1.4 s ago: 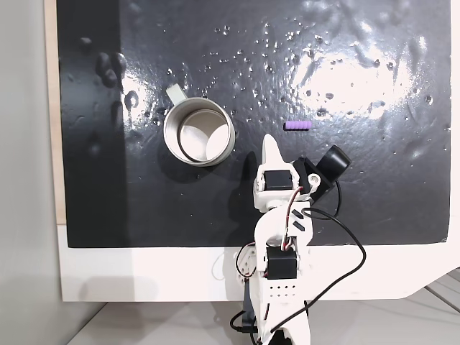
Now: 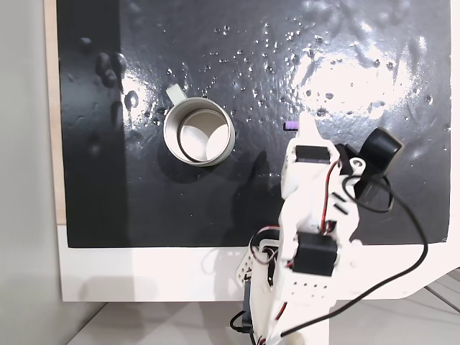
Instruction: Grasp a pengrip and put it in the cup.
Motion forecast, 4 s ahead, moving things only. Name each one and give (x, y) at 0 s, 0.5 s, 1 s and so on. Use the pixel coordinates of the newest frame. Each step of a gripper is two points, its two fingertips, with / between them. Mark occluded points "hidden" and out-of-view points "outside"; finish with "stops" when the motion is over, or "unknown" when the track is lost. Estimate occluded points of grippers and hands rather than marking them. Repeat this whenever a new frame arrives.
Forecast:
gripper: (307, 125)/(309, 114) (309, 128)/(316, 97) (303, 136)/(308, 108) (303, 143)/(306, 123) (302, 142)/(302, 141) (309, 121)/(309, 120) (278, 110)/(278, 109) (213, 125)/(213, 124) (216, 130)/(202, 95)

